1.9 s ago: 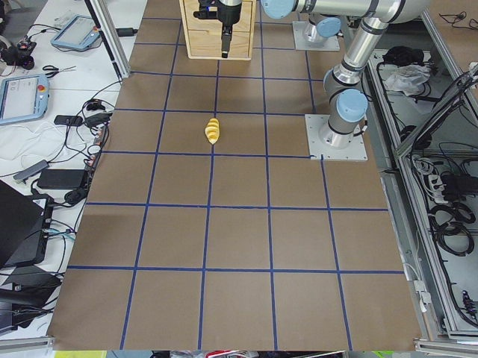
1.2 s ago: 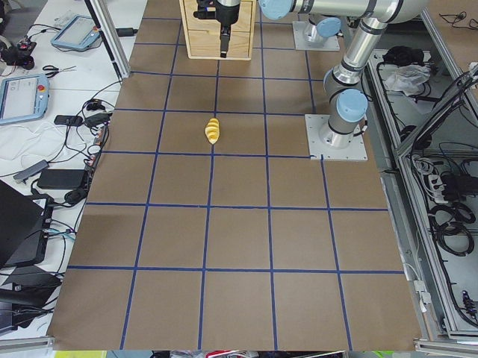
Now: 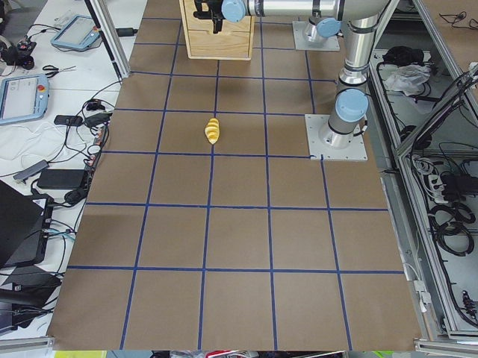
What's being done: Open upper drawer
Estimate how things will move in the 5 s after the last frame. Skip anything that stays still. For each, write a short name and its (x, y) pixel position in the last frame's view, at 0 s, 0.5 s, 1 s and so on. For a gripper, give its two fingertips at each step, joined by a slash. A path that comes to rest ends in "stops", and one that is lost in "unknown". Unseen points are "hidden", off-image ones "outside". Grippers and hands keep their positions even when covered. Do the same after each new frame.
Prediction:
robot gripper: (215, 34)/(217, 30) (218, 31)/(219, 28) (218, 31)/(220, 28) (218, 32)/(219, 28) (217, 32)/(218, 29) (217, 34)/(218, 30) (217, 36)/(218, 32) (217, 38)/(218, 34) (215, 41)/(216, 37) (213, 44)/(214, 41) (211, 48)/(212, 44)

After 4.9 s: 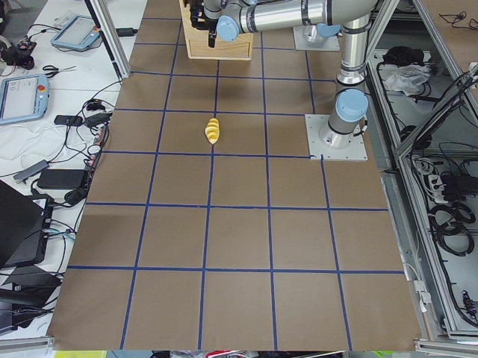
wooden drawer with black handle: (217, 16) (217, 19) (217, 22) (216, 25) (216, 29) (216, 32) stops
robot gripper: (211, 47)/(212, 43) (210, 50)/(210, 47) (208, 54)/(209, 50) (206, 57)/(207, 53) (205, 61)/(206, 57) (205, 63)/(205, 59) (207, 62)/(207, 58) (210, 61)/(210, 56) (219, 58)/(219, 53) (222, 57)/(222, 52) (224, 56)/(224, 52)

